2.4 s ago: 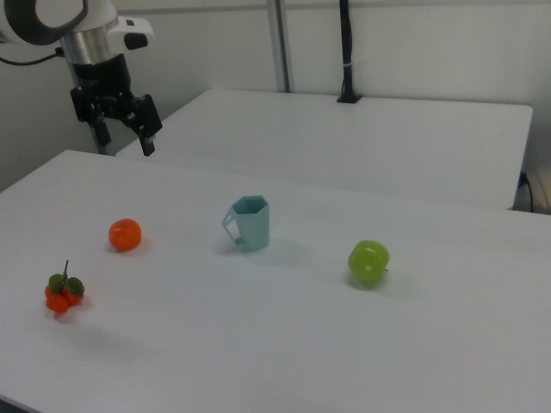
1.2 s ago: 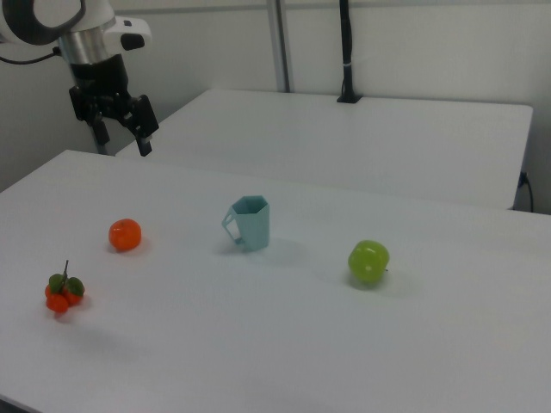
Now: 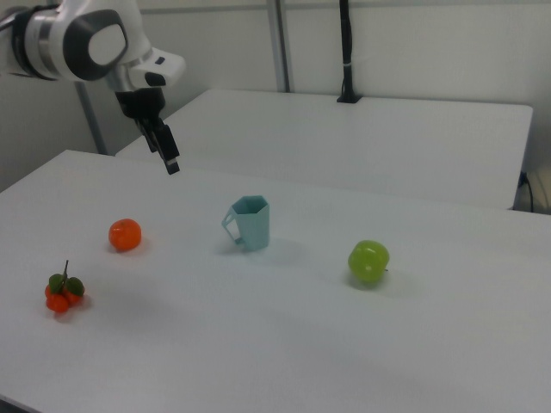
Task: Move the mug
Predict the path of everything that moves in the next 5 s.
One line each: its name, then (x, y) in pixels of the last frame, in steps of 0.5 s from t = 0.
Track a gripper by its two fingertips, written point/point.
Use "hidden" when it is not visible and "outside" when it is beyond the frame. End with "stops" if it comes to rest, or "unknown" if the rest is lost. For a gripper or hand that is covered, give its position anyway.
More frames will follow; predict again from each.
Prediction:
light blue hexagonal mug: (249, 223) (249, 223) (249, 223) (250, 222) (252, 222) (254, 221) (258, 219) (263, 217) (268, 215) (271, 209) (275, 201)
gripper: (173, 171)/(157, 151) (202, 193)/(186, 172) (223, 221)/(207, 201) (238, 237)/(221, 219) (242, 241)/(229, 229) (242, 241)/(235, 234) (244, 240)/(238, 234) (249, 237)/(243, 232) (257, 236)/(250, 231) (261, 230)/(256, 227) (263, 223)/(258, 219)

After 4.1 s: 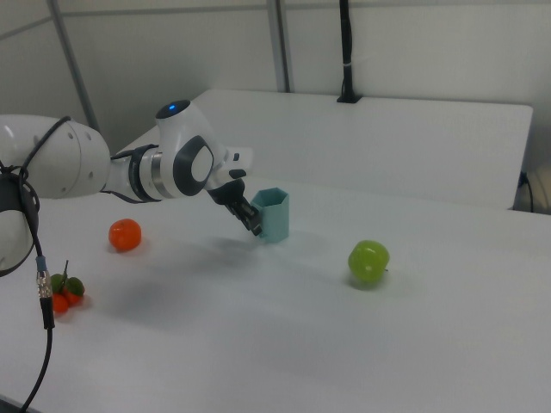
light blue hexagonal mug: (269, 215) (272, 207) (275, 200) (253, 181) (230, 174) (210, 221) (191, 268) (182, 299) (185, 306) (182, 311) (182, 311)
gripper: (258, 233)/(252, 229) (262, 231)/(256, 227) (264, 218)/(258, 214) (256, 188)/(251, 184) (208, 184)/(201, 181) (171, 225)/(162, 223) (155, 286)/(145, 283) (172, 319)/(162, 316) (175, 323)/(165, 320) (178, 340)/(152, 332) (179, 309)/(141, 298)

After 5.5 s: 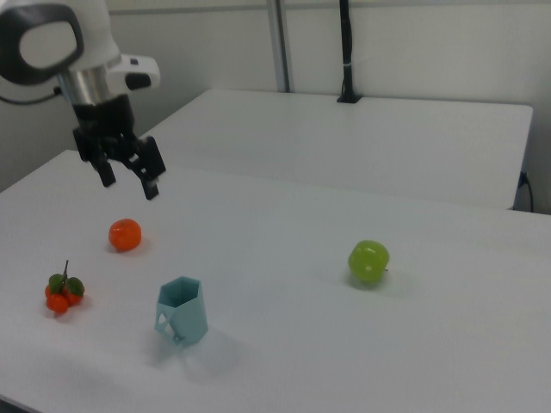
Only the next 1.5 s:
gripper: (152, 196)/(113, 185) (130, 173)/(97, 159) (176, 165)/(137, 155) (178, 164)/(138, 155)

